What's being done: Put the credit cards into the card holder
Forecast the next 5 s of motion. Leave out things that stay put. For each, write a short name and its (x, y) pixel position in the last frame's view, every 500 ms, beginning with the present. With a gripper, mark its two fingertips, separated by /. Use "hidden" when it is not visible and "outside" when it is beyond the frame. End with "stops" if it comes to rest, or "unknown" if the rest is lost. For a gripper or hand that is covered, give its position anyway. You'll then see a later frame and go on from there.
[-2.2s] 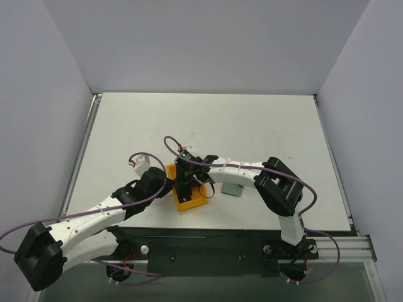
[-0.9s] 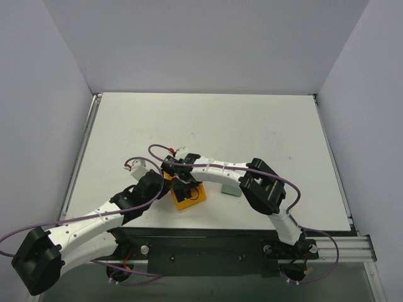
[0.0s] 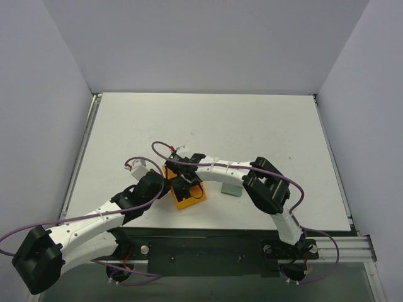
robot's right gripper: (187, 186)/(187, 186) (188, 187)/(188, 187) (183, 186)/(183, 186) (186, 179)/(186, 179) (188, 183)/(188, 183) (187, 184)/(187, 184) (187, 184)/(187, 184) (187, 183)/(187, 183) (182, 186)/(182, 186) (180, 184)/(185, 184) (178, 181)/(186, 181)

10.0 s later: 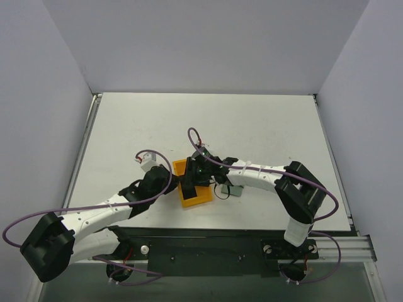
robot's right gripper: (183, 182)/(191, 183) (186, 178)/(192, 179) (183, 177)/(188, 178) stops

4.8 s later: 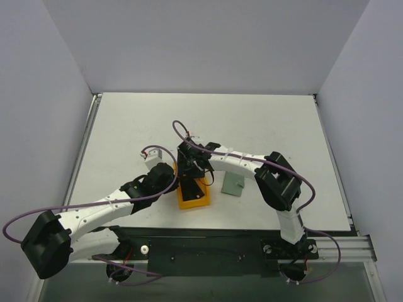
yellow plastic bin: (191, 184) (190, 182) (189, 181) (191, 177) (195, 173) (194, 177) (191, 179) (189, 180) stops
black credit card: (193, 188) (193, 187) (191, 185) (193, 181) (197, 177) (196, 180) (194, 182) stops
black credit card: (188, 189) (187, 188) (186, 187) (188, 183) (193, 177) (191, 181) (189, 185) (187, 186) stops
robot's left gripper: (175, 180)/(177, 179) (174, 181)/(177, 180) (172, 180)/(174, 179) (171, 175)/(173, 174) (180, 167)/(182, 167) (178, 171)/(180, 170) (173, 178)/(176, 177) (171, 180)/(174, 179) stops
robot's right gripper: (181, 176)/(191, 176) (181, 176)/(192, 175) (180, 176)/(191, 177) (182, 175)/(192, 176) (195, 172)/(205, 173) (201, 170)/(211, 170) (191, 173)/(197, 171) (184, 179)/(189, 177) (182, 178)/(191, 175) (181, 179)/(192, 176) (183, 180)/(192, 179)

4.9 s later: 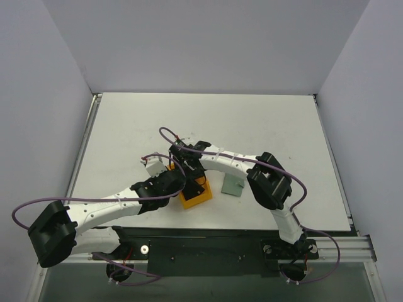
black credit card: (193, 184) (192, 187) (191, 189) (191, 189) (185, 189) (185, 189) (185, 189) (189, 186) stops
robot's left gripper: (173, 182)/(175, 181) (171, 182)/(173, 181) (172, 184)/(174, 183) (172, 186)/(174, 184) (163, 187)/(171, 183) (159, 185)/(172, 179) (162, 159)/(174, 158) (173, 158)/(178, 158) (166, 175)/(170, 174) (161, 189)/(171, 187) (167, 188)/(169, 188)
robot's right gripper: (183, 180)/(192, 178) (181, 181)/(190, 179) (185, 181)/(188, 181) (185, 180)/(187, 179) (202, 167)/(211, 167) (203, 190)/(213, 191) (197, 196)/(205, 197) (204, 190)/(208, 190) (201, 181)/(207, 179) (193, 172)/(202, 168) (199, 171)/(208, 168)

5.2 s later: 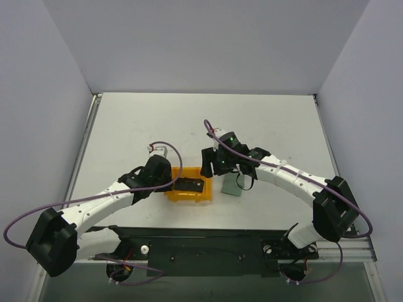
yellow plastic bin: (188, 184) (191, 184) (192, 185) (192, 180) (189, 167) (185, 168) (178, 163) (169, 145) (170, 143) (170, 143) (166, 147)
black credit card: (191, 184) (195, 184) (195, 185) (194, 179) (190, 167) (185, 171) (179, 166) (174, 149) (176, 147) (176, 148) (171, 153)
black credit card: (186, 185) (190, 184) (190, 185) (190, 181) (186, 170) (182, 174) (175, 169) (171, 152) (173, 150) (172, 151) (166, 155)
robot's left gripper: (164, 184)/(173, 184) (168, 176)/(175, 176) (171, 180)/(173, 180) (174, 187)/(176, 186) (169, 175)/(171, 174) (164, 175)/(166, 174) (161, 174)/(163, 172) (153, 157)/(154, 156) (156, 153)/(156, 152) (155, 157)/(156, 156) (145, 157)/(146, 156)
robot's right gripper: (202, 173)/(212, 170) (205, 177)/(215, 174) (207, 177)/(217, 174) (212, 167)/(222, 164) (207, 160)/(217, 156) (191, 170)/(198, 165) (184, 170)/(193, 164) (205, 132)/(217, 127) (211, 139)/(224, 135) (210, 140)/(222, 136) (209, 143)/(221, 139)

